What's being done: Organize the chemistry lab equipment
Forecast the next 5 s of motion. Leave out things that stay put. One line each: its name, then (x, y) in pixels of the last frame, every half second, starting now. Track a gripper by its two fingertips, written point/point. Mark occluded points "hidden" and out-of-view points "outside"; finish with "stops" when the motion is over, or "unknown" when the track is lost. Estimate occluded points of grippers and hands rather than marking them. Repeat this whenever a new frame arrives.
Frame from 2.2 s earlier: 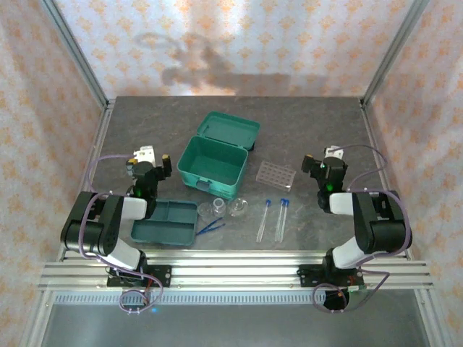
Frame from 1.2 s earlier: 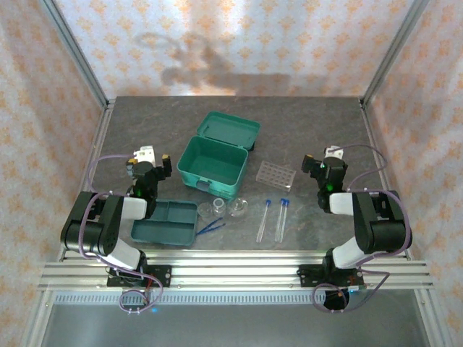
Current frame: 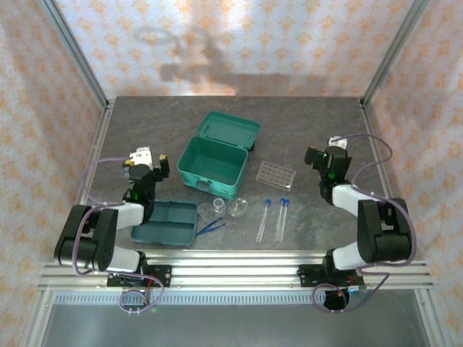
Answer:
blue-capped test tube: (263, 220) (263, 220) (263, 220) (263, 220) (263, 220) (263, 220) (263, 220) (263, 220) (263, 220) (265, 218) (268, 210)
robot's left gripper: (134, 160)/(160, 157) (138, 145)/(165, 149) (157, 160)/(180, 171) (194, 166)/(211, 182) (202, 166)/(218, 183) (203, 161)/(220, 179) (206, 160)/(223, 177) stops
robot's right gripper: (315, 150)/(339, 156) (337, 136)/(360, 152) (313, 157)/(338, 168) (293, 183)/(314, 189) (269, 201)/(285, 203) (257, 203)/(268, 205) (257, 204)/(267, 207) (260, 208)/(270, 211) (262, 208)/(271, 211) stops

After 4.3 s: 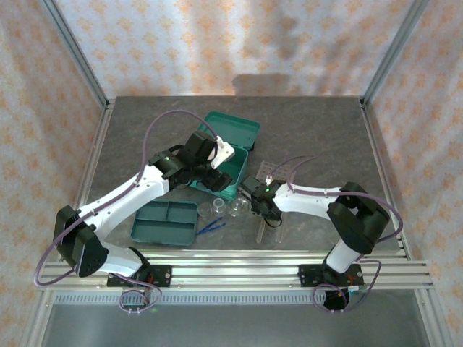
blue-capped test tube: (263, 220) (267, 213) (270, 206) (269, 190) (264, 169) (255, 158) (247, 148) (241, 146) (239, 145) (239, 146) (235, 148)
robot's left gripper: (210, 161)/(227, 178) (210, 161)/(227, 178) (210, 160)/(227, 178) (223, 157)/(239, 175) (228, 165)/(241, 176) (233, 166)/(244, 174) (232, 164)/(242, 170) (233, 162)/(241, 167) (234, 163)/(238, 165) (234, 163)/(235, 164) (227, 164)/(228, 165)
robot's right gripper: (262, 209)/(269, 211) (265, 210)/(268, 211) (270, 199)/(273, 200) (280, 174)/(282, 176) (273, 151)/(275, 152) (263, 144)/(265, 145) (252, 139)/(253, 141) (246, 138)/(247, 139) (243, 136)/(245, 137) (242, 136)/(245, 138) (247, 132)/(256, 139)

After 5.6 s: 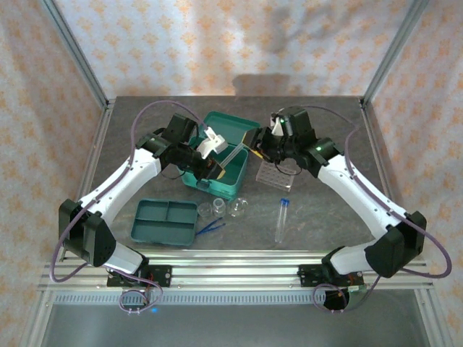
blue-capped test tube: (231, 156) (230, 159) (229, 162) (231, 163) (239, 163) (247, 163) (264, 157) (267, 152) stops
robot's left gripper: (222, 171)/(223, 173) (221, 174)/(222, 175) (221, 175)/(222, 176) (221, 176)/(222, 178) (214, 164)/(225, 179) (208, 155)/(222, 167) (211, 158)/(227, 172) (215, 161)/(230, 177) (216, 162)/(231, 179) (220, 166)/(234, 184) (220, 167)/(233, 185)
robot's right gripper: (244, 141)/(252, 148) (237, 147)/(244, 153) (234, 151)/(238, 156) (233, 152)/(236, 154) (237, 156)/(239, 158) (253, 150)/(256, 151) (267, 145)/(270, 146) (267, 143)/(271, 144) stops

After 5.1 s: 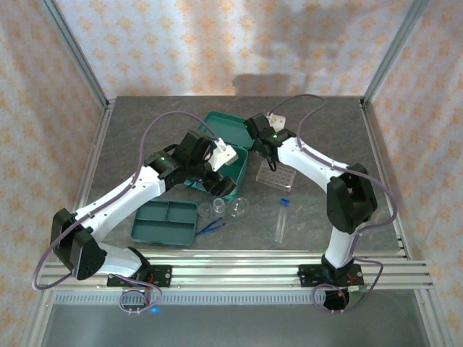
robot's left gripper: (220, 167)/(233, 185) (220, 167)/(233, 185) (220, 167)/(233, 185) (220, 167)/(233, 185) (220, 168)/(233, 185) (229, 172)/(241, 191) (243, 169)/(254, 189) (249, 177)/(260, 197) (250, 178)/(261, 198) (246, 174)/(257, 193) (238, 168)/(251, 187)
robot's right gripper: (270, 143)/(273, 144) (269, 143)/(273, 144) (268, 144)/(273, 145) (266, 143)/(274, 145) (266, 138)/(277, 141) (274, 130)/(286, 134) (283, 157)/(297, 160) (287, 183)/(299, 186) (285, 196)/(294, 199) (278, 203)/(285, 205) (276, 205)/(283, 207)

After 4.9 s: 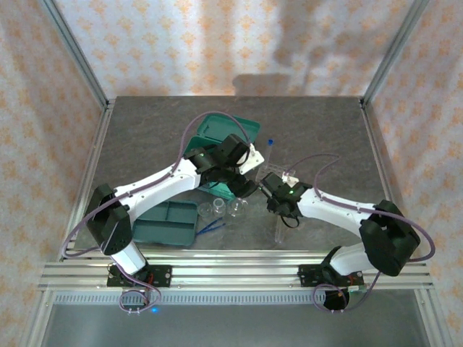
blue-capped test tube: (279, 220) (279, 220) (279, 220) (279, 220) (278, 220) (276, 220) (275, 219) (273, 214) (273, 200) (273, 186) (271, 172)
robot's left gripper: (239, 168)/(251, 187) (238, 169)/(251, 188) (237, 169)/(250, 188) (237, 169)/(250, 188) (234, 166)/(248, 185) (230, 161)/(245, 178) (230, 161)/(245, 178) (230, 160)/(245, 178) (233, 162)/(248, 178) (247, 174)/(260, 189) (253, 175)/(264, 184)
robot's right gripper: (276, 204)/(283, 206) (276, 206)/(283, 208) (277, 207)/(283, 209) (276, 207)/(283, 209) (276, 207)/(283, 209) (275, 208)/(281, 209) (274, 208)/(279, 209) (275, 206)/(279, 206) (283, 183)/(287, 185) (286, 170)/(289, 172) (278, 154)/(281, 157)

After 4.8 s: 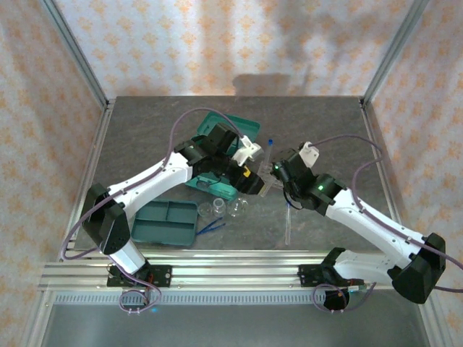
blue-capped test tube: (273, 178) (268, 163) (265, 157) (265, 156) (255, 155) (251, 156) (250, 158) (252, 166) (252, 165) (255, 165) (259, 167)
robot's left gripper: (252, 177)/(264, 188) (257, 176)/(265, 182) (260, 176)/(263, 178) (260, 175)/(261, 176) (247, 172)/(248, 174) (243, 175)/(244, 176) (242, 176)/(243, 178) (243, 182)/(244, 184) (244, 181)/(245, 183) (241, 177)/(247, 186) (240, 175)/(247, 186)
robot's right gripper: (281, 161)/(285, 164) (273, 151)/(276, 154) (268, 147)/(271, 150) (268, 146)/(272, 150) (281, 139)/(289, 146) (267, 146)/(274, 153) (258, 151)/(265, 157) (255, 150)/(260, 155) (254, 154)/(257, 157) (255, 156)/(257, 158) (261, 158)/(263, 160)

